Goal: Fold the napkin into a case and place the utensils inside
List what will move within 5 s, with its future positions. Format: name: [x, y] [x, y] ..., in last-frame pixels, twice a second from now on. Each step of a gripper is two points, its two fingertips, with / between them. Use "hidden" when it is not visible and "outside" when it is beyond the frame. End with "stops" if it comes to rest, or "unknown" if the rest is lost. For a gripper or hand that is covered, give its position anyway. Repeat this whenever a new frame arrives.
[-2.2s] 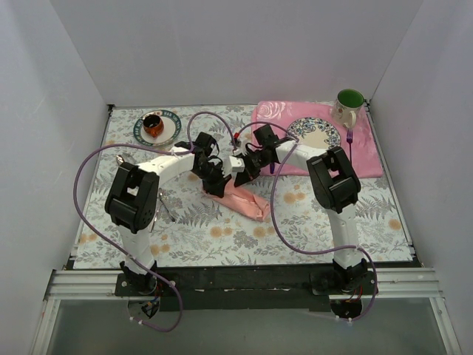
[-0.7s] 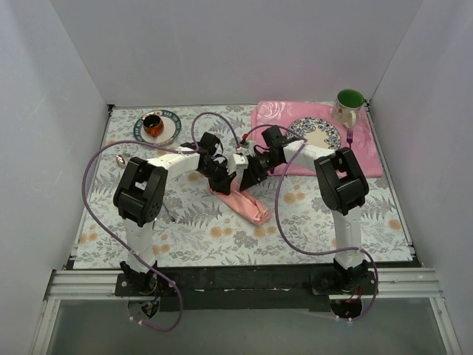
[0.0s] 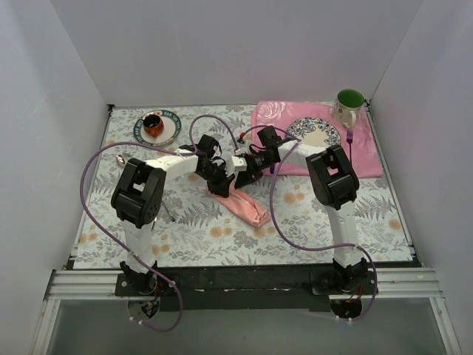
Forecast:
robot's left gripper: [227, 196]/[228, 197] [226, 197]/[226, 199] [226, 198]/[226, 199] [229, 193]/[230, 195] [229, 198]/[229, 199] [232, 197]/[232, 199] [234, 196]/[234, 198] [234, 195]/[237, 200] [215, 175]/[223, 175] [228, 194]/[230, 192] [228, 200]/[230, 197]
robot's right gripper: [235, 187]/[237, 186] [233, 188]/[233, 188] [229, 191]/[229, 191] [230, 194]/[230, 194] [230, 195]/[230, 195] [245, 175]/[245, 175] [248, 201]/[249, 201] [248, 200]/[250, 200] [249, 200]/[249, 200] [248, 200]/[249, 200] [247, 196]/[250, 194]

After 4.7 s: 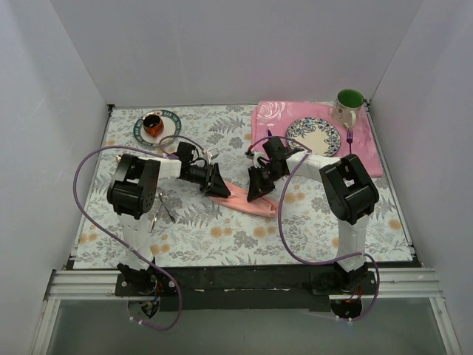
robot's left gripper: [228, 196]/[231, 194] [228, 200]/[230, 197] [228, 200]/[230, 197] [228, 200]/[231, 195] [240, 199]/[243, 196] [239, 206]/[242, 202] [238, 206]/[242, 202] [238, 205]/[244, 197] [238, 205]/[244, 196] [234, 198]/[243, 192] [219, 167]/[228, 185]
robot's right gripper: [248, 200]/[249, 200] [257, 183]/[259, 182] [267, 201]/[268, 201] [265, 207]/[266, 207] [265, 207]/[266, 207] [264, 204]/[266, 204] [260, 206]/[262, 208] [257, 203]/[262, 210] [250, 202]/[256, 208] [252, 204]/[257, 210] [256, 208]/[258, 209]

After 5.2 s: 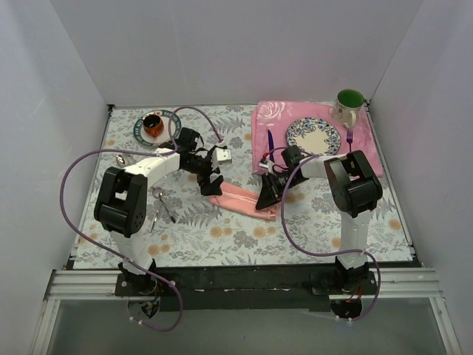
salmon pink napkin: [242, 202] [242, 202] [243, 201] [242, 200] [243, 198] [243, 195] [243, 194] [242, 193] [242, 190] [239, 179] [232, 170]
robot's left gripper: [220, 173]/[223, 195] [233, 183]/[231, 199] [233, 191]/[232, 197] [231, 193]/[231, 195] [230, 187]/[230, 189] [231, 186]/[231, 188] [231, 186]/[231, 188] [231, 187]/[231, 189] [231, 187]/[231, 189] [228, 172]/[230, 196] [145, 120]/[167, 126]
robot's right gripper: [256, 208]/[258, 208] [256, 208]/[258, 208] [256, 201]/[258, 200] [256, 186]/[262, 182] [259, 170]/[264, 157] [247, 185]/[248, 174] [246, 194]/[246, 182] [244, 191]/[244, 178] [246, 194]/[246, 188] [242, 183]/[242, 183] [235, 174]/[235, 174]

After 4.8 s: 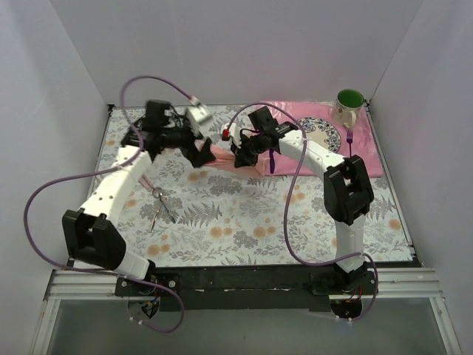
salmon pink napkin: [235, 161] [228, 180] [230, 197] [230, 204] [230, 209] [230, 209] [231, 209] [231, 209] stops
robot's left gripper: [203, 138]/[216, 159] [135, 130]/[157, 129] [136, 135]/[156, 132] [137, 135]/[156, 132] [139, 138]/[159, 138] [190, 186]/[197, 197] [201, 216]/[203, 221] [203, 217]/[205, 221] [203, 218]/[205, 222] [202, 211]/[205, 217] [196, 199]/[201, 206]
robot's right gripper: [235, 166]/[235, 166] [234, 180]/[234, 180] [236, 193]/[236, 193] [236, 213]/[234, 202] [226, 225]/[222, 200] [247, 195]/[248, 192] [257, 218]/[257, 218] [254, 224]/[254, 224] [255, 214]/[256, 214] [254, 225]/[254, 225] [246, 196]/[247, 195]

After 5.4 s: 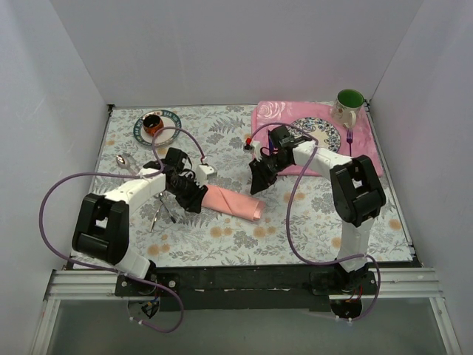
robot's left gripper: [197, 207]/[201, 212] [199, 204]/[203, 208] [205, 190]/[211, 194] [175, 167]/[190, 169] [153, 172]/[166, 171] [159, 199]/[164, 196] stops
robot's right gripper: [251, 193]/[253, 190] [255, 209]/[258, 204] [241, 237]/[243, 231] [238, 215]/[242, 206] [252, 175]/[263, 154] [255, 184]/[266, 164] [255, 186]/[266, 167] stops

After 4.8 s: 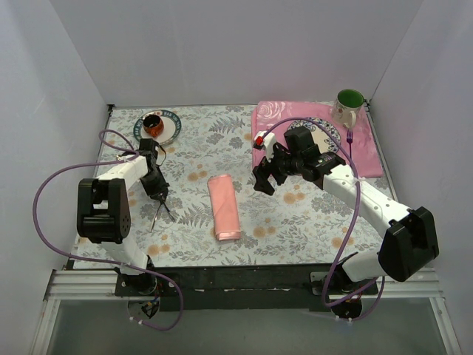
small silver spoon: [164, 203] [164, 203] [165, 203] [165, 203] [166, 202] [168, 202] [169, 203] [169, 203] [170, 203] [174, 196] [178, 189]
robot's left gripper: [161, 200]/[164, 198] [162, 200]/[164, 198] [162, 197]/[166, 195] [162, 200]/[165, 199] [163, 200]/[165, 199] [165, 199]/[168, 198] [167, 199]/[172, 197] [167, 202]/[172, 201] [167, 201]/[173, 198] [169, 206]/[173, 204] [182, 177]/[183, 176]
robot's right gripper: [254, 187]/[266, 168] [254, 187]/[266, 168] [254, 187]/[266, 169] [254, 187]/[266, 169] [255, 186]/[267, 168] [255, 185]/[267, 167] [255, 184]/[267, 166] [255, 184]/[266, 166] [254, 185]/[266, 166] [254, 183]/[266, 166] [249, 172]/[261, 153]

